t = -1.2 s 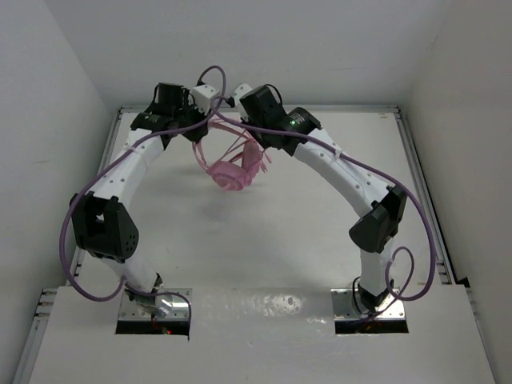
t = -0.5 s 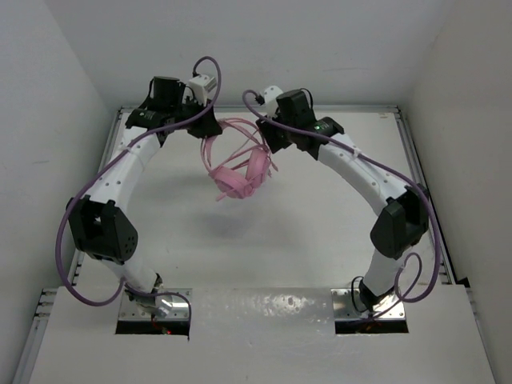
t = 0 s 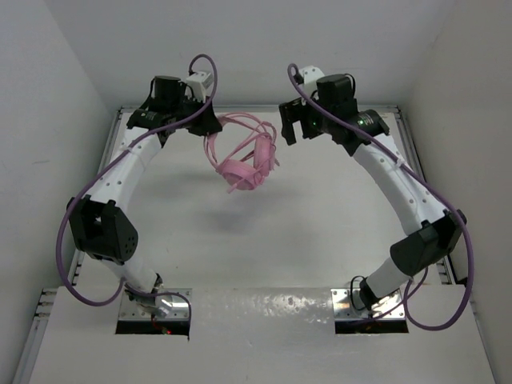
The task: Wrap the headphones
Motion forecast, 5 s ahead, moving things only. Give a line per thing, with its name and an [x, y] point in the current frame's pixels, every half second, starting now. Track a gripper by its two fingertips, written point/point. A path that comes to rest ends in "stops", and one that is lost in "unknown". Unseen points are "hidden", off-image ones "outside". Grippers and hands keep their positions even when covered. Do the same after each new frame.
pink headphones with cable: [242, 154] [238, 149] [236, 149] [245, 154] [279, 150] [310, 140] [309, 135] [302, 136] [335, 149] [357, 167] [366, 185]
robot's left gripper: [220, 127]/[222, 128] [212, 125]/[214, 125] [211, 125]/[213, 125] [211, 122]/[225, 125] [208, 117]/[232, 121] stops
robot's right gripper: [284, 132]/[312, 120] [242, 134]/[268, 125] [253, 146]/[270, 140] [266, 154]/[273, 152] [305, 149]/[312, 149] [337, 148]/[344, 150] [324, 143]/[331, 144] [322, 142]/[329, 144] [357, 155]/[363, 158] [370, 185]/[376, 189] [378, 190]/[397, 199]

